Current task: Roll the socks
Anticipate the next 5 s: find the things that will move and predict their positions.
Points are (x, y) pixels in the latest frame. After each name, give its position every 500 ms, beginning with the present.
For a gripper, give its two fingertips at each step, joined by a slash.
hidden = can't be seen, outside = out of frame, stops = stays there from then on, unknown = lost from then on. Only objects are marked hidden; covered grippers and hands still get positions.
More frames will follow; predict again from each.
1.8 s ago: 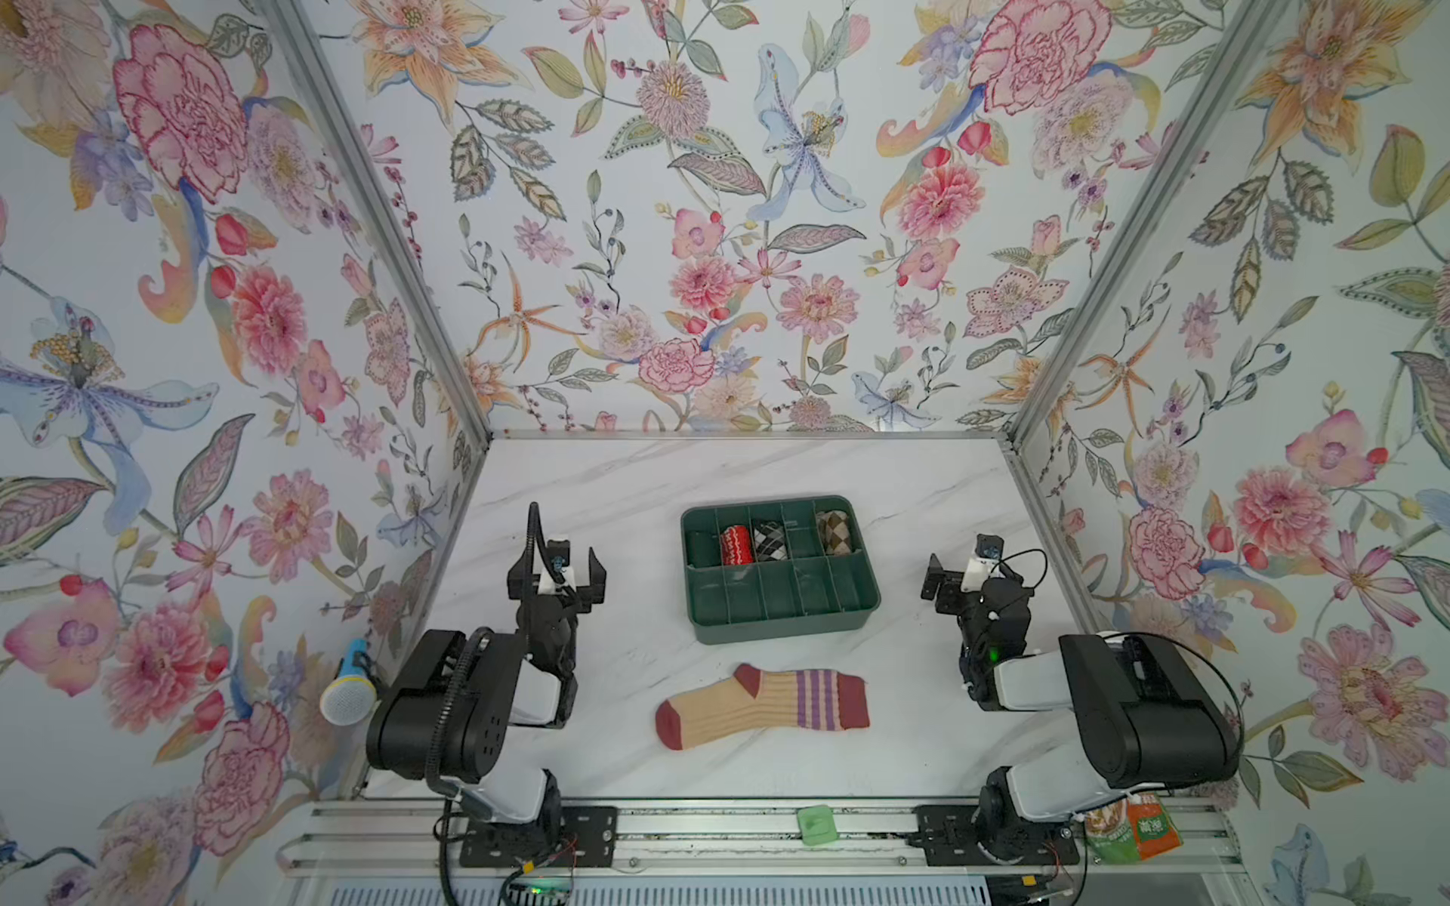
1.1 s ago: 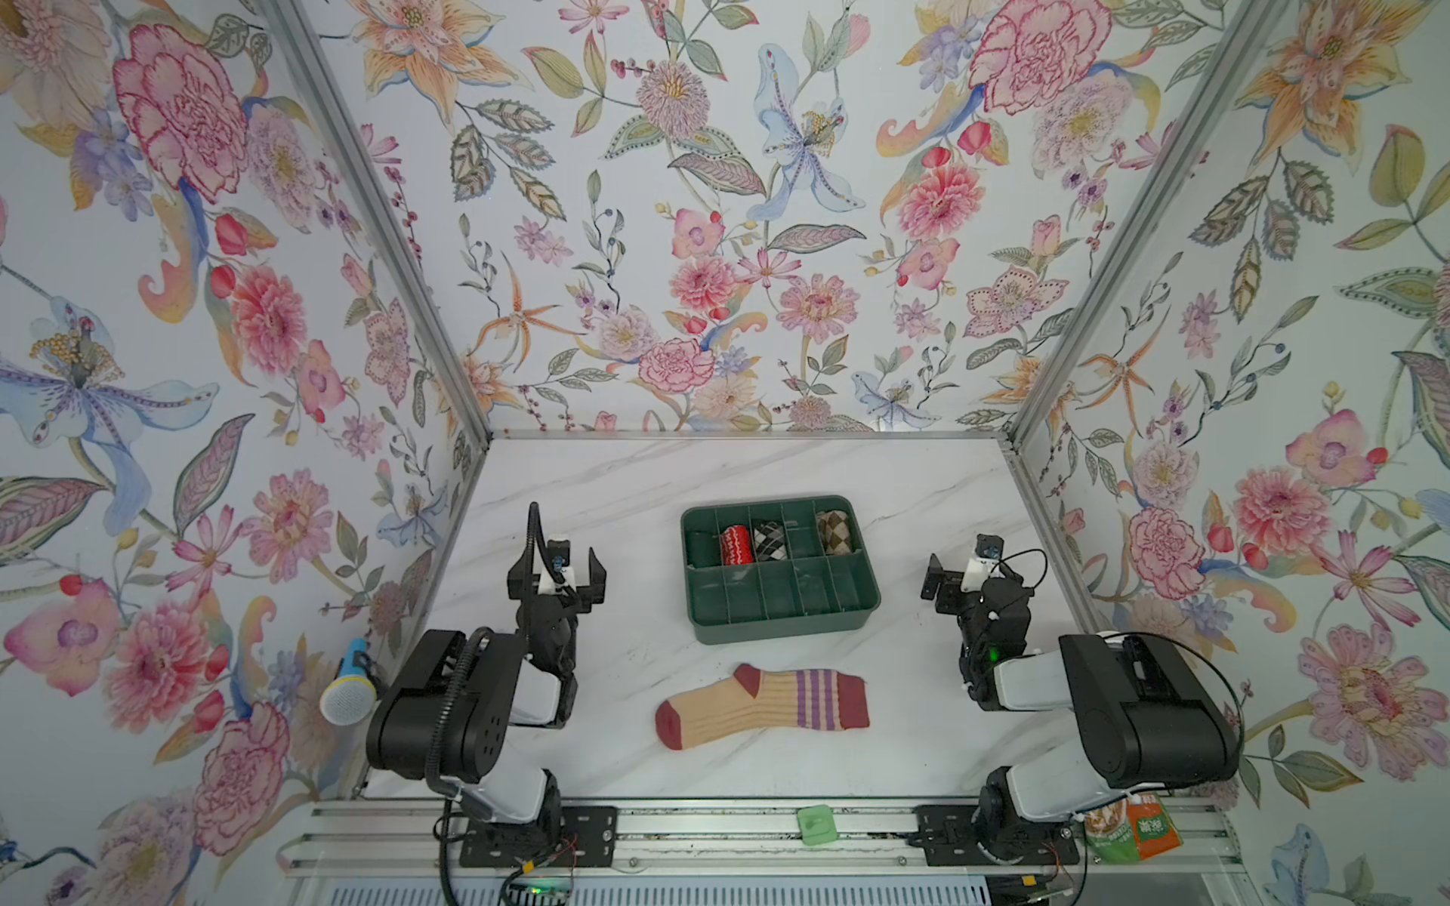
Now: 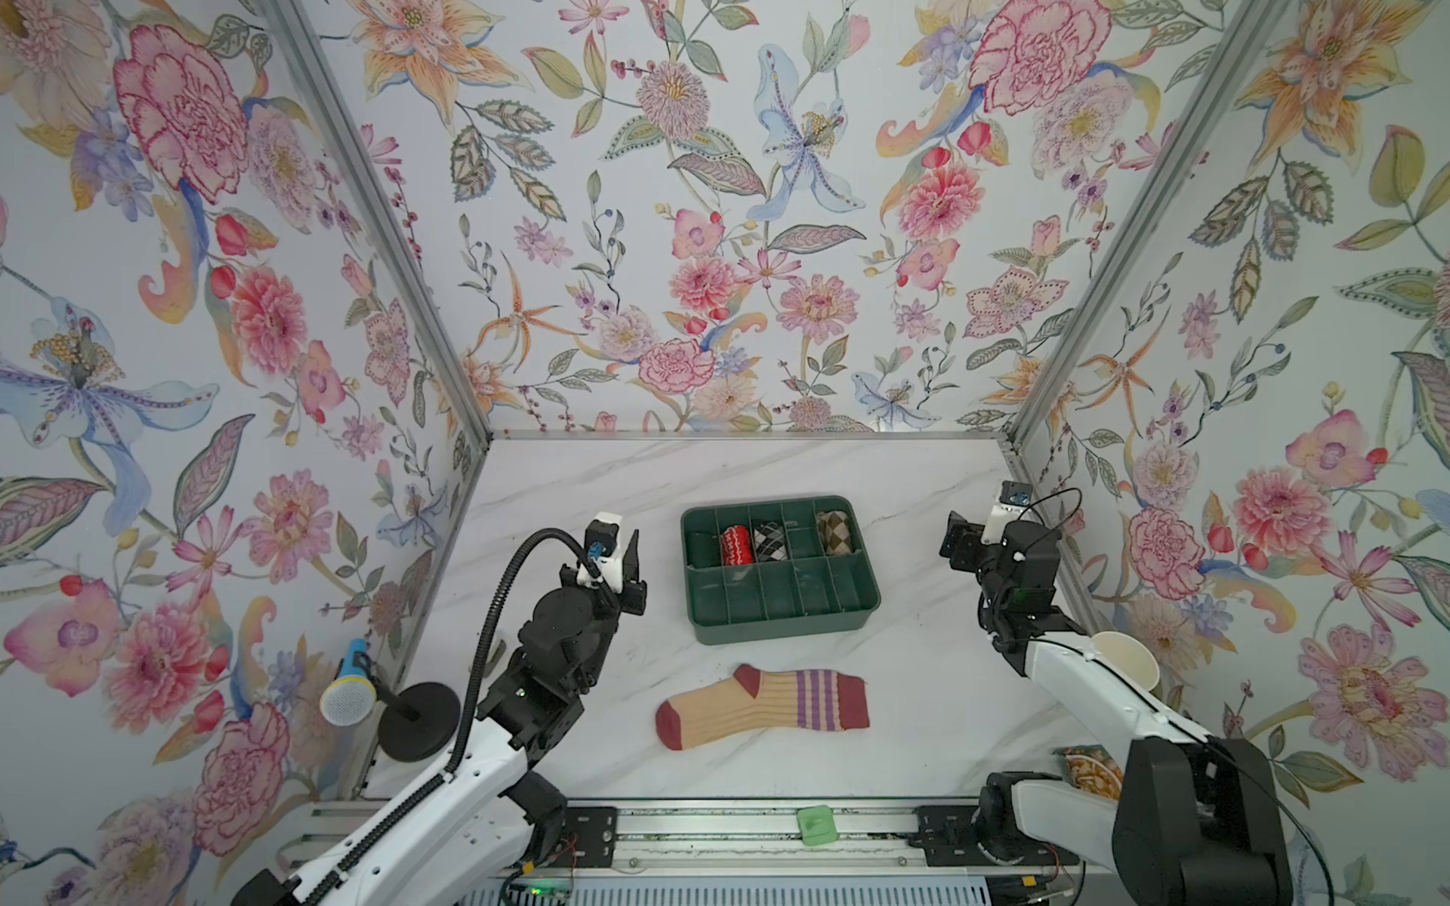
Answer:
robot's left gripper: (616, 528)/(636, 532) (688, 564)/(693, 566) (696, 607)/(699, 609) (699, 613)/(703, 615) (700, 614)/(703, 616) (702, 617)/(705, 619) (713, 603)/(715, 604) (726, 592)/(729, 593) stops
robot's right gripper: (952, 515)/(1001, 523) (902, 606)/(930, 612) (867, 702)/(887, 707) (856, 709)/(872, 714) (859, 710)/(870, 713) (863, 711)/(865, 712) (879, 712)/(880, 712) (871, 696)/(872, 696) (837, 688)/(838, 687) (811, 700)/(811, 700) (801, 709)/(802, 708)

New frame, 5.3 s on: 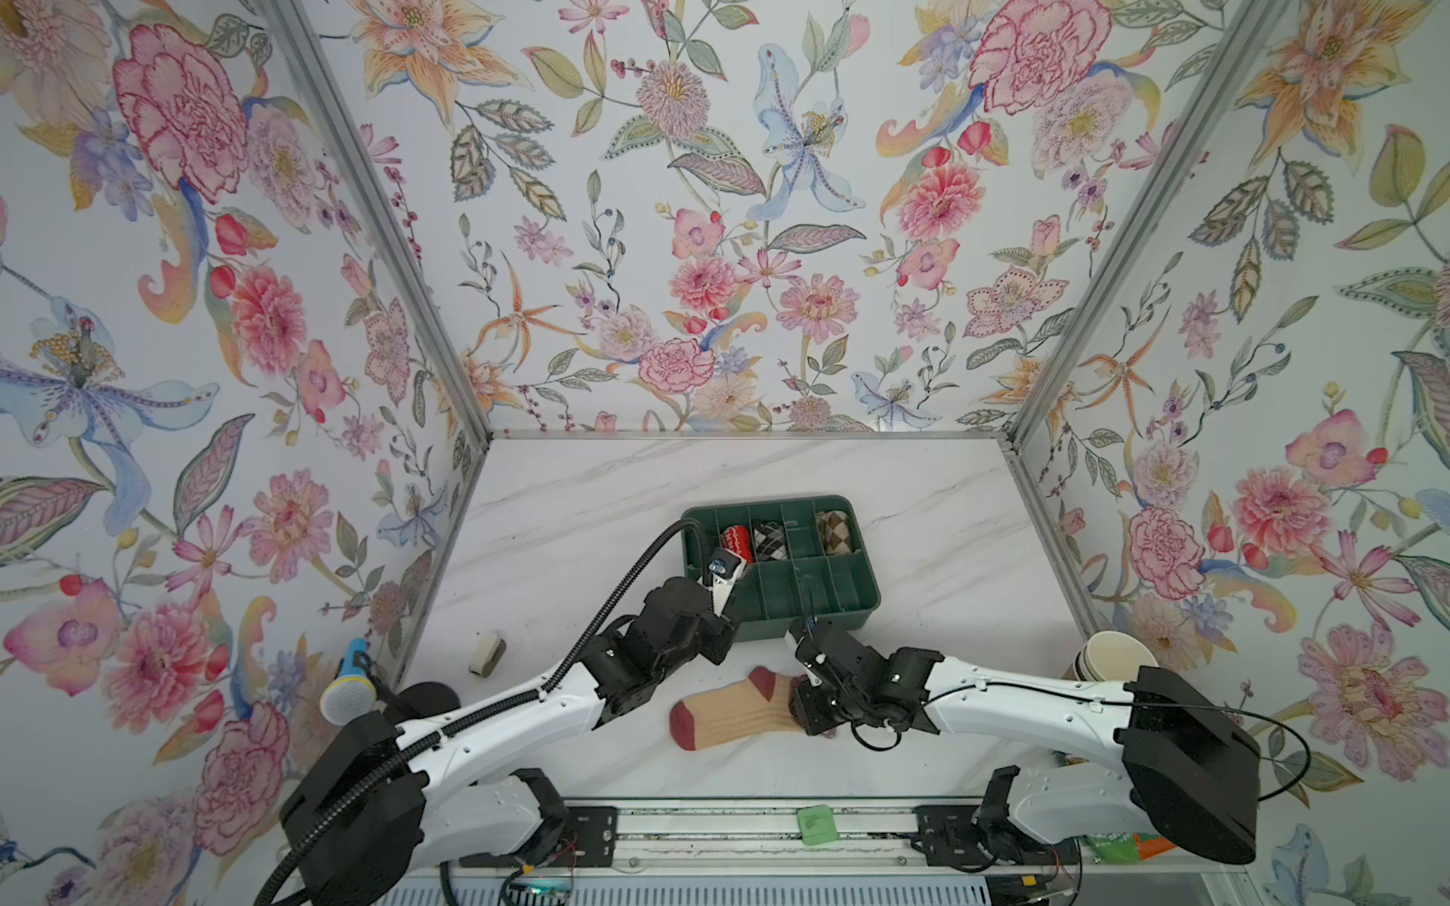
robot's left gripper: (731, 598)/(732, 599) (745, 612)/(746, 613) (800, 675)/(801, 676) (820, 684)/(821, 685) (810, 697)/(811, 699) (808, 700)/(809, 701) stops
robot's right gripper: (791, 708)/(803, 704) (819, 676)/(824, 676) (828, 694)/(830, 694) (826, 696)/(829, 696) (830, 697)/(839, 698) (828, 707)/(842, 710) (826, 707)/(839, 711) (824, 709)/(837, 714) (813, 706)/(826, 710) (815, 708)/(827, 712) (823, 712)/(826, 713)

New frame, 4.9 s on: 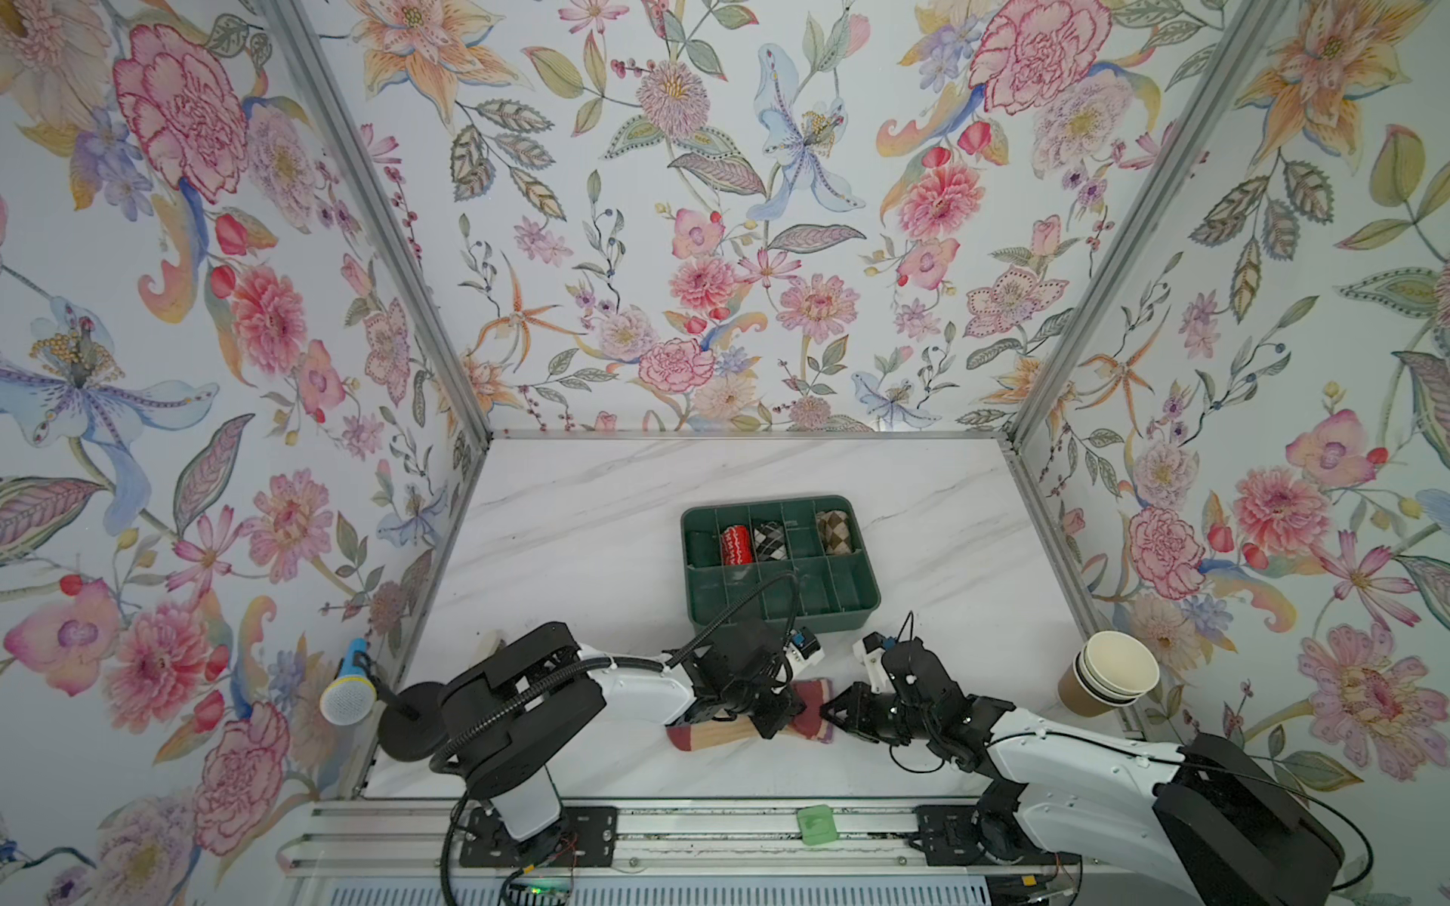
robot's right gripper: (821, 712)/(826, 714) (835, 694)/(838, 694) (834, 691)/(836, 691) (833, 690)/(836, 690) (829, 687)/(831, 687) (828, 684)/(843, 685) (855, 677)/(865, 679) (851, 683)/(859, 684) (840, 681)/(846, 682) (831, 675)/(837, 676) (823, 681)/(831, 682)

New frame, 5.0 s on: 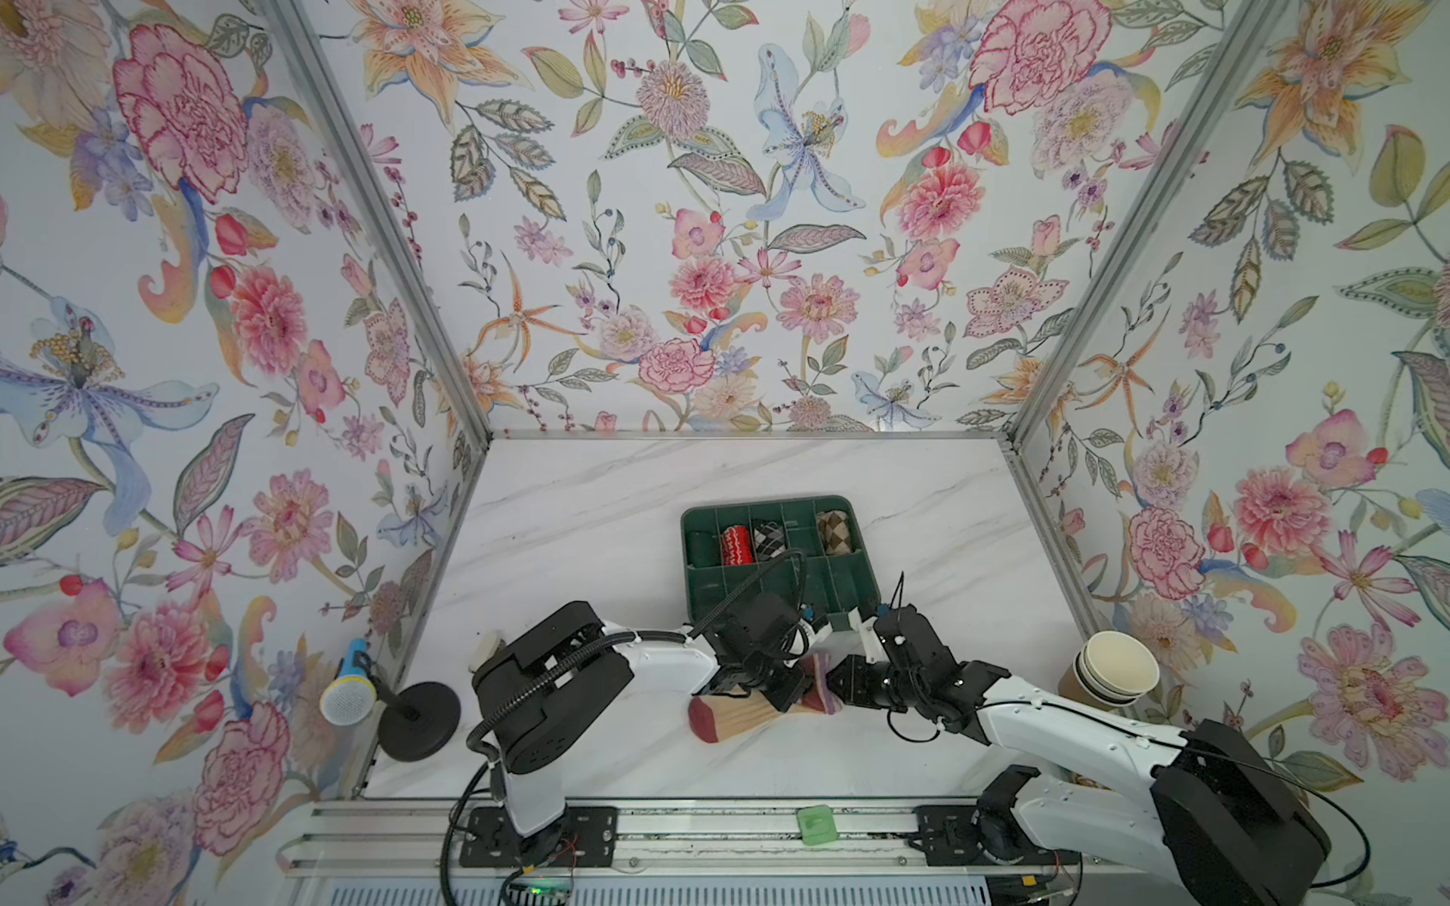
robot's left gripper: (808, 685)/(809, 686) (803, 684)/(804, 685) (803, 684)/(804, 685) (803, 684)/(804, 685) (800, 687)/(800, 688) (816, 663)/(816, 663) (812, 666)/(813, 667) (801, 670)/(802, 670) (779, 628)/(780, 628) (746, 639)/(747, 640) (732, 618)/(733, 619)
robot's right gripper: (823, 681)/(831, 682) (819, 677)/(831, 679) (834, 675)/(848, 683) (836, 667)/(841, 670) (829, 683)/(832, 685) (828, 683)/(833, 685) (825, 687)/(830, 688) (817, 675)/(827, 676) (823, 636)/(834, 637) (823, 629)/(835, 631) (819, 605)/(831, 606)

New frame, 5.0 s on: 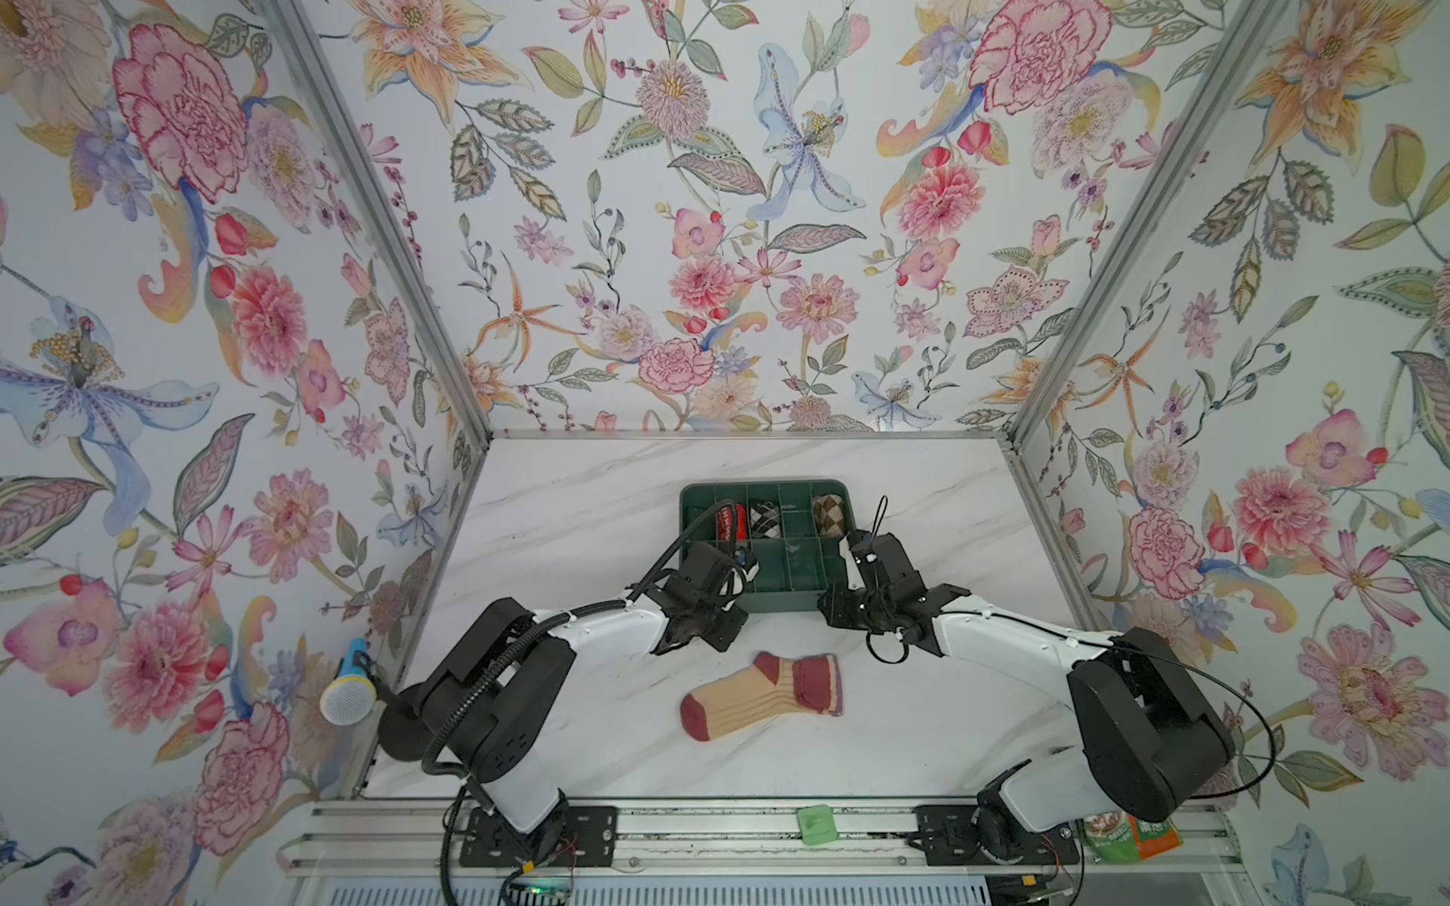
robot's left gripper: (732, 616)/(733, 617) (749, 593)/(749, 594) (815, 666)/(816, 667) (812, 686)/(813, 687) (808, 697)/(808, 698) (805, 697)/(806, 698) (803, 694)/(804, 695) (791, 688)/(792, 689) (788, 687)/(789, 688) (777, 675)/(778, 676) (777, 683)/(778, 683)
robot's right gripper: (819, 603)/(831, 605) (829, 584)/(842, 585) (854, 655)/(866, 657) (851, 685)/(863, 687) (845, 690)/(858, 691) (833, 681)/(844, 682) (825, 674)/(835, 675) (816, 672)/(826, 673) (809, 670)/(818, 672) stops

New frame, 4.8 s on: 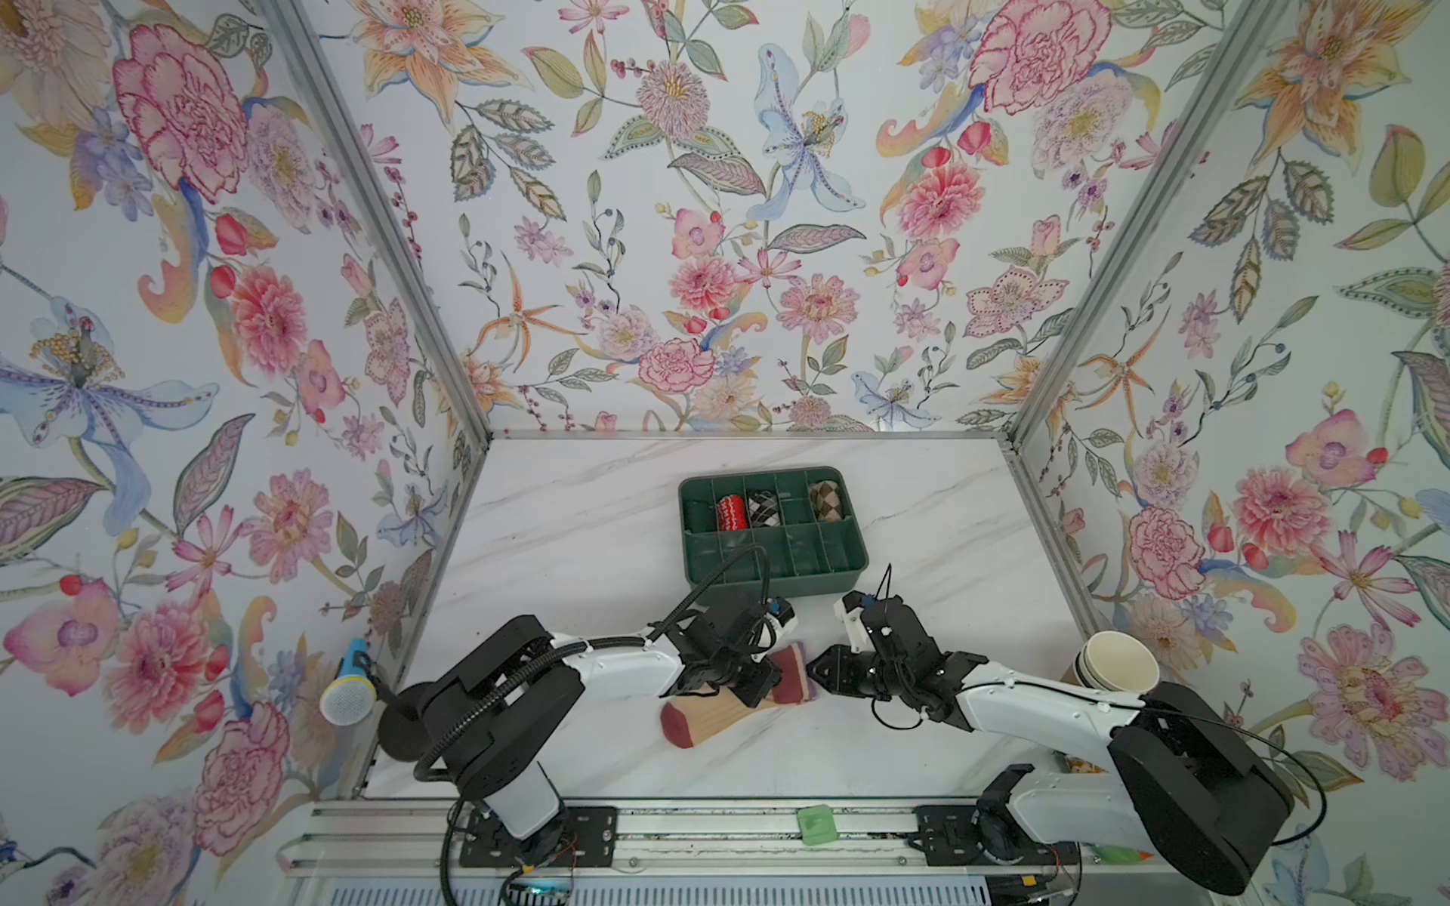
tan sock with maroon and purple stripes: (736, 693) (734, 693) (731, 693) (727, 692) (721, 690) (716, 688) (714, 685) (713, 682) (710, 682) (705, 684) (698, 690)
robot's left gripper: (777, 679)/(778, 680) (778, 683)/(779, 683) (778, 683)/(778, 684) (773, 686)/(774, 686) (769, 684)/(770, 685) (758, 678)/(759, 678) (732, 661)/(733, 662) (710, 676)/(711, 676) stops
robot's right gripper: (806, 670)/(815, 672) (793, 666)/(801, 668) (780, 671)/(796, 674) (770, 669)/(783, 670) (774, 677)/(782, 676) (768, 686)/(775, 684) (768, 678)/(776, 677) (767, 672)/(775, 670) (761, 664)/(769, 662) (753, 662)/(761, 660) (745, 657)/(752, 655)

